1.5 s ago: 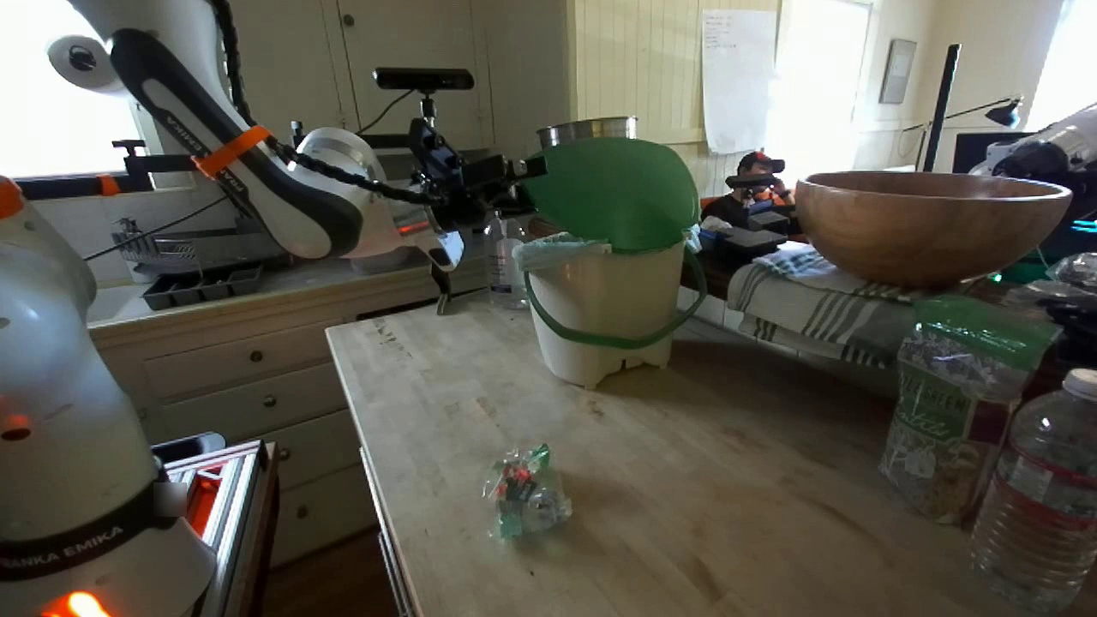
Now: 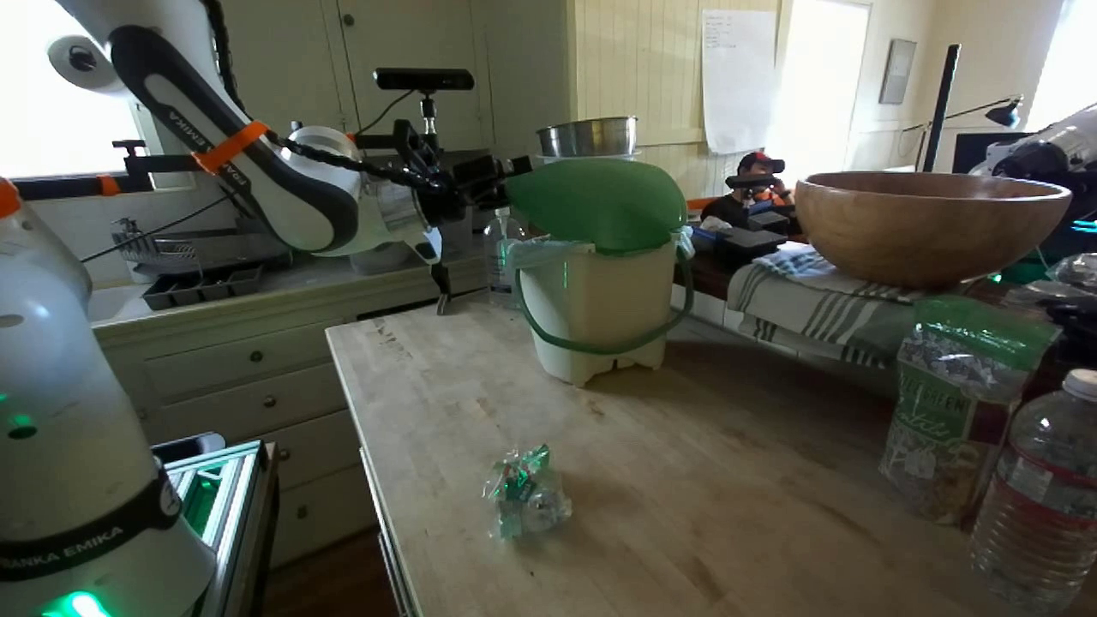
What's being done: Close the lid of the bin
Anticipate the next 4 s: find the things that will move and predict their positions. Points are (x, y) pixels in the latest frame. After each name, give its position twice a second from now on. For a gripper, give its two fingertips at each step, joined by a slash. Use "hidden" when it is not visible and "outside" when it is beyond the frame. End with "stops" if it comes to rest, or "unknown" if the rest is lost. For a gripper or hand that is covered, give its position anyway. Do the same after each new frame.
green bin lid: (596, 202) (595, 211) (595, 228) stops
gripper: (534, 181)/(529, 161) (529, 210)/(533, 193) (511, 196)/(519, 179) (506, 176)/(509, 159) (512, 178)/(516, 174) (511, 177)/(513, 187) (516, 177)/(509, 197) (515, 167)/(504, 192) (512, 155)/(500, 180)

